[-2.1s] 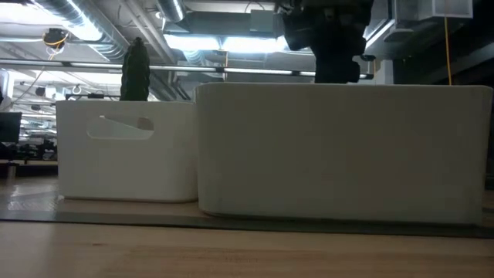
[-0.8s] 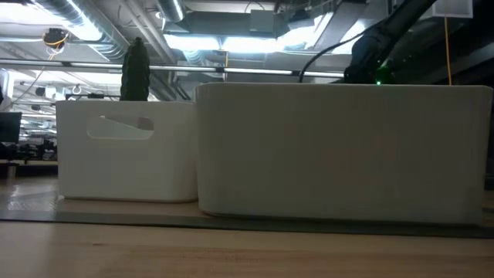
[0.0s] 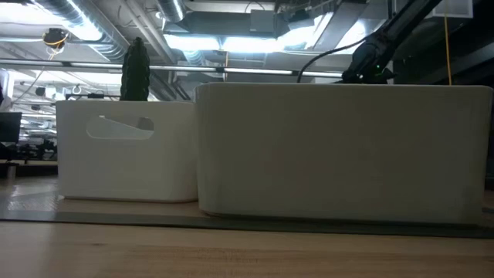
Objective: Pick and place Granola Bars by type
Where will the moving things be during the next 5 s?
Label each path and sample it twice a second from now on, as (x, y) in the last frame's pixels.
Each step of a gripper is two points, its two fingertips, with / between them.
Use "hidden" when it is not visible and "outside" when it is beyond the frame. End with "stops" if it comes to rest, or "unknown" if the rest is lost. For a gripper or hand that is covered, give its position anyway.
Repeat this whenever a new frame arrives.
robot's right gripper: (380, 179)/(391, 168) (378, 179)/(390, 168) (388, 189)/(401, 178) (388, 191)/(398, 184) (399, 190)/(403, 187) (402, 188)/(402, 187) (360, 129)/(360, 129) outside outside (280, 2)/(280, 3) (301, 102)/(301, 104)

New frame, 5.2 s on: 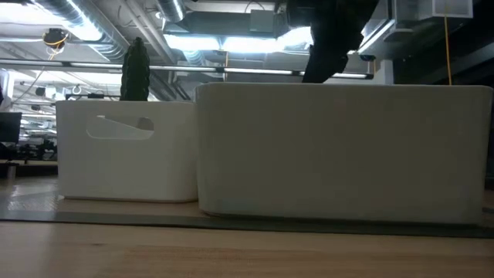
robot's left gripper: (197, 0)/outside (178, 26)/(181, 28) (155, 85)/(156, 91) (142, 128)/(140, 136) (157, 138)/(151, 145) (153, 166)/(142, 173) (141, 178)/(135, 182) (135, 162)/(135, 162) (196, 26)/(196, 26) outside outside
robot's right gripper: (301, 90)/(301, 95) (298, 33)/(301, 41) (294, 33)/(295, 38) (293, 44)/(294, 48) (288, 45)/(292, 49) (288, 45)/(292, 49) (290, 47)/(294, 51) (290, 48)/(294, 52) (295, 55)/(298, 59) stops

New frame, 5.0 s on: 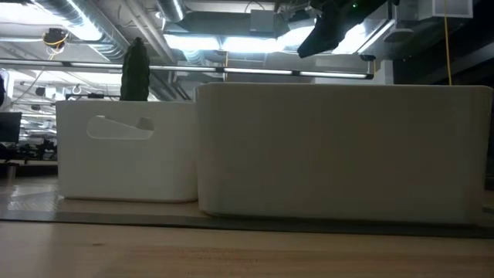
robot's left gripper: outside (187, 59)/(188, 58) (152, 74)/(160, 69) (163, 46)/(173, 38) (172, 71)/(170, 71) (160, 124)/(149, 127) (169, 161)/(153, 165) (158, 170)/(153, 172) (213, 74)/(213, 74) outside outside

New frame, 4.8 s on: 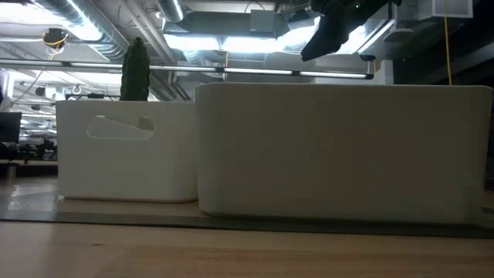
white, teal and red granola bar: hidden hidden (128, 121) (128, 145) (135, 158) stops
robot's left gripper: outside outside (132, 94)/(130, 93) (183, 68)/(180, 61) (210, 32)/(215, 27) outside outside outside outside (193, 20)/(201, 19) (210, 83)/(216, 83)
robot's right gripper: (299, 57)/(300, 62) (299, 57)/(301, 62) (299, 57)/(301, 63) (294, 70)/(297, 76) (281, 86)/(280, 86) (235, 109)/(238, 107) (230, 153)/(233, 151) (222, 151)/(227, 155) (219, 147)/(226, 155) (228, 108)/(232, 118) (271, 73)/(276, 83)

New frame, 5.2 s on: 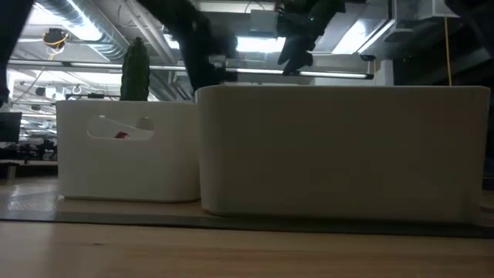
robot's left gripper: (213, 120)/(217, 123) (212, 157)/(214, 163) (211, 169)/(210, 175) (213, 171)/(213, 171) (236, 117)/(236, 118) (228, 4)/(229, 4) outside outside outside outside outside
robot's right gripper: (277, 65)/(282, 76) (286, 74)/(289, 84) (284, 74)/(287, 84) (283, 74)/(286, 84) (299, 76)/(303, 86) (310, 49)/(315, 58) outside outside outside outside outside

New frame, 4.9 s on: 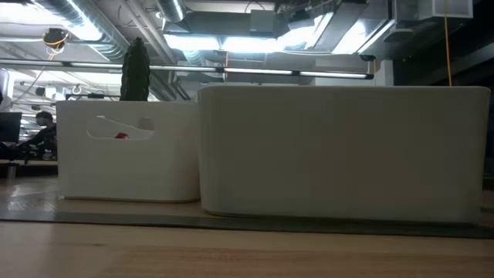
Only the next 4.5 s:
robot's left gripper: outside outside outside outside outside outside (128, 2)/outside (131, 56)/(120, 41) (129, 77)/(116, 67) (129, 77)/(116, 66)
robot's right gripper: outside outside (333, 75)/(329, 78) (338, 45)/(327, 67) outside outside outside outside outside outside

